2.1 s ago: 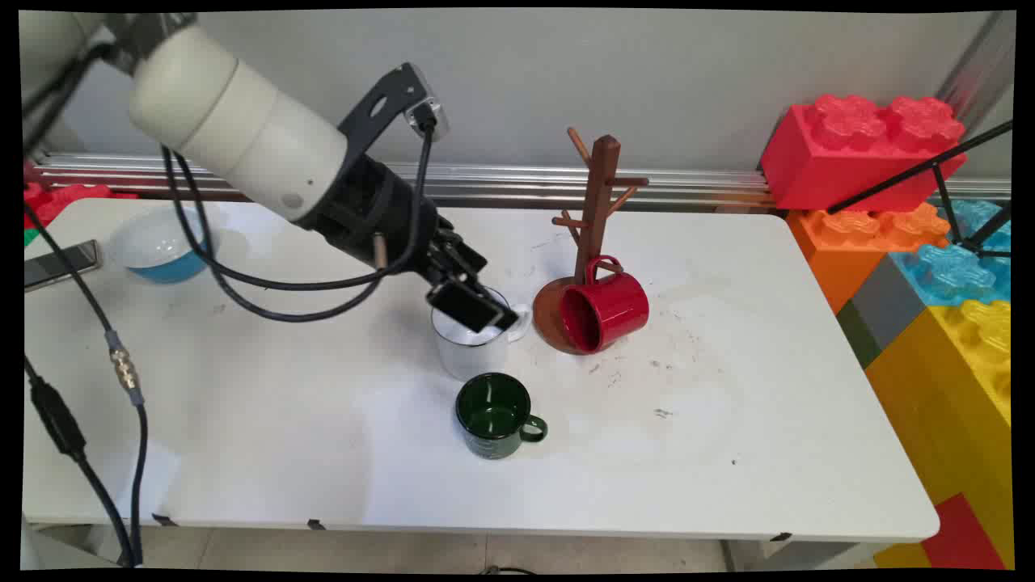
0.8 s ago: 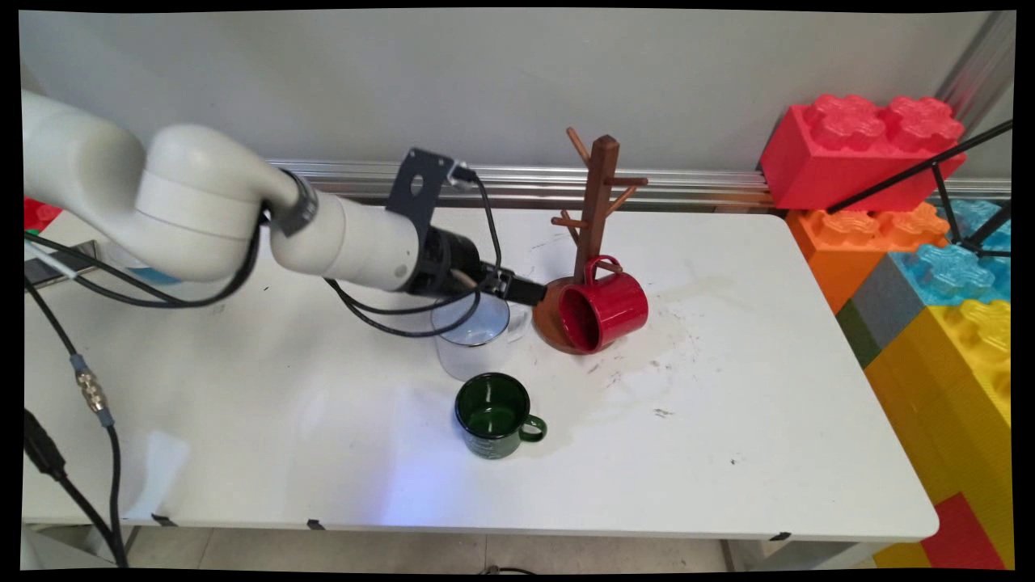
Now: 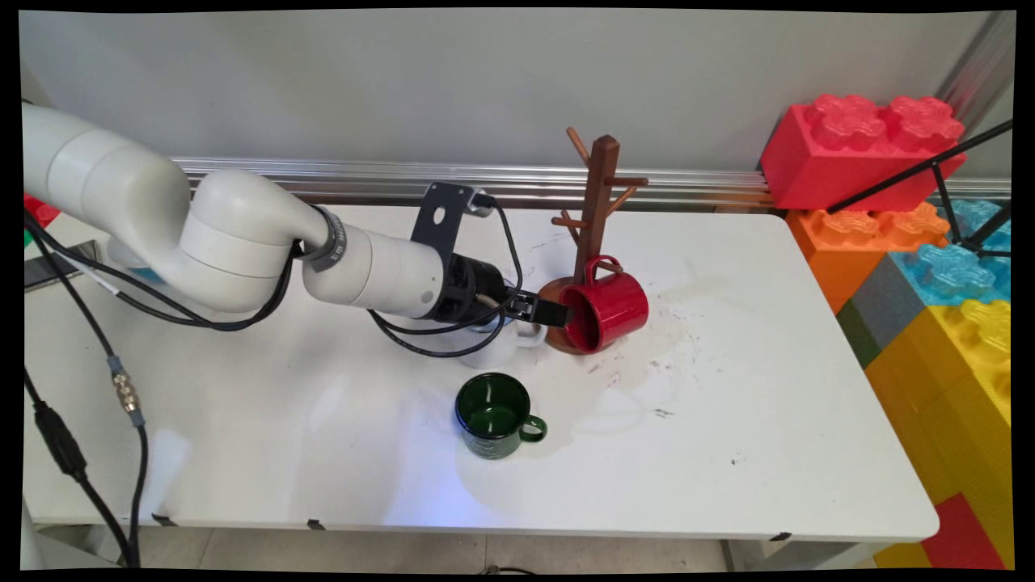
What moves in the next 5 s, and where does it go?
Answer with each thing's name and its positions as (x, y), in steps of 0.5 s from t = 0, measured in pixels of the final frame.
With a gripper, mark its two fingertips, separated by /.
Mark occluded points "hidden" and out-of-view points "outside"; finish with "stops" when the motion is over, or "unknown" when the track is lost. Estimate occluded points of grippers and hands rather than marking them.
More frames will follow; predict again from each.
black two-finger gripper: (566, 317)/(545, 306) (579, 321)/(559, 306) (590, 329)/(568, 308) (600, 337)/(578, 311) (605, 347)/(583, 317) (620, 354)/(593, 322) (631, 351)/(603, 319) (633, 344)/(608, 317) (631, 337)/(609, 317) (628, 330)/(611, 317) (622, 327)/(611, 318)

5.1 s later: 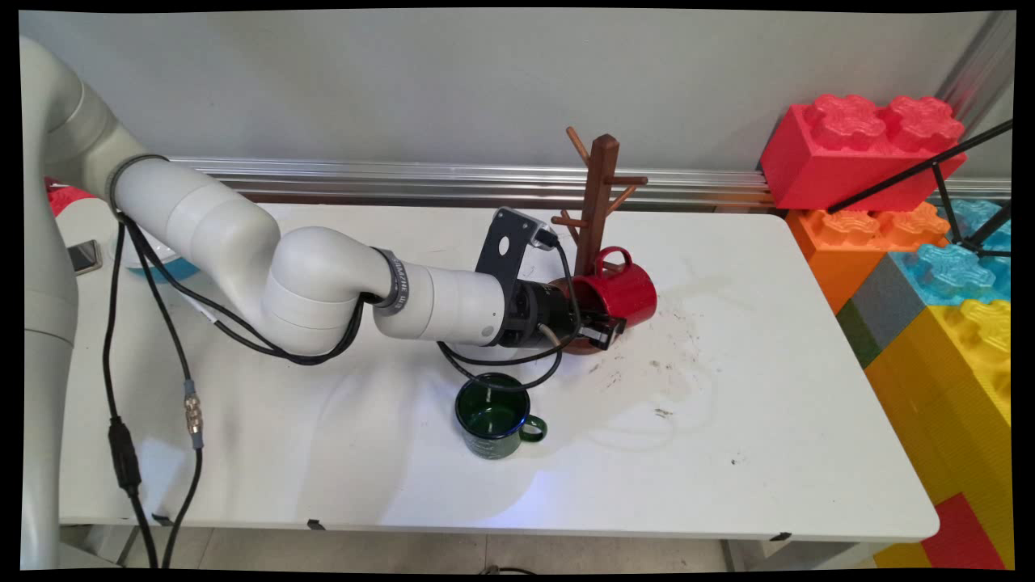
red mug: (615, 297) (615, 299) (622, 303) (632, 315) (652, 344) (668, 355) (674, 341) (677, 323) (670, 300) (607, 249) (588, 243)
black two-finger gripper: (621, 327)/(611, 318) (622, 328)/(612, 319) (630, 331)/(620, 323) (642, 338)/(633, 330) (659, 353)/(649, 345) (673, 361)/(664, 353) (678, 347)/(668, 339) (681, 328)/(671, 321) (677, 305)/(667, 299) (617, 252)/(608, 249) (599, 245)/(592, 241)

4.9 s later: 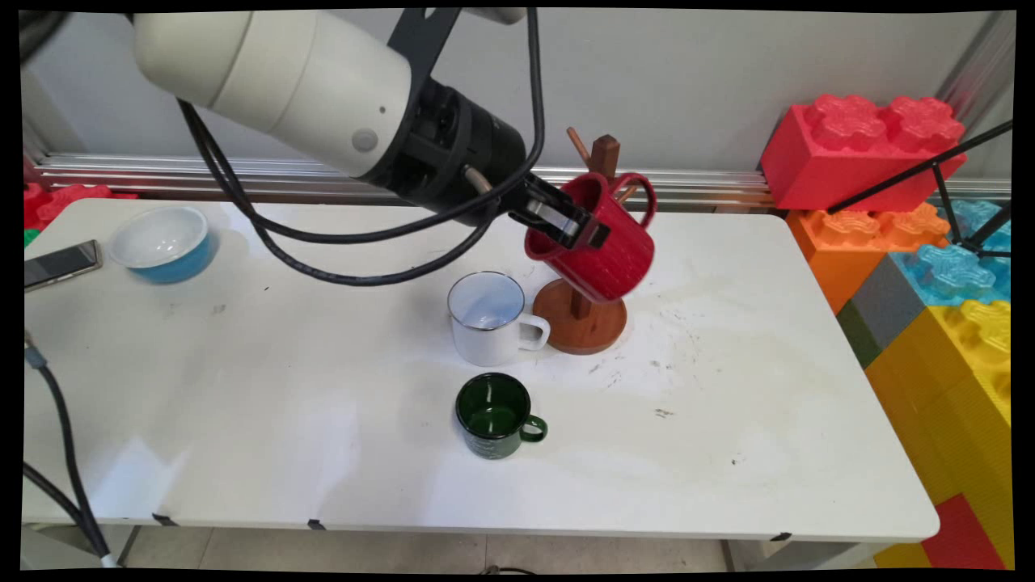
red mug: (592, 238) (578, 259) (564, 281) (541, 288) (486, 253) (436, 210) (424, 192) (412, 191) (399, 212) (395, 241) (396, 257)
black two-finger gripper: (603, 239)/(595, 236) (589, 260)/(582, 255) (575, 281)/(570, 274) (552, 289)/(547, 281) (494, 257)/(491, 248) (440, 218)/(438, 208) (423, 201)/(423, 191) (407, 199)/(408, 189) (391, 222)/(395, 212) (385, 250)/(390, 241) (387, 267)/(392, 257)

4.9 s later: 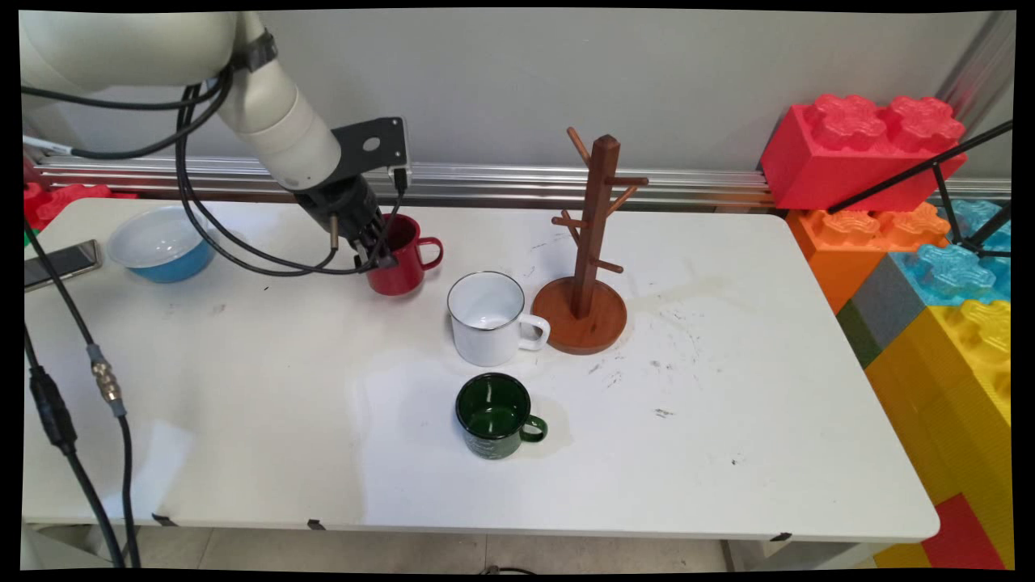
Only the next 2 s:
red mug: (396, 255) (398, 264) (401, 272) stops
black two-finger gripper: (386, 265)/(391, 255) (388, 275)/(393, 266) (391, 283)/(396, 273) (390, 292)/(397, 276) (386, 312)/(399, 265)

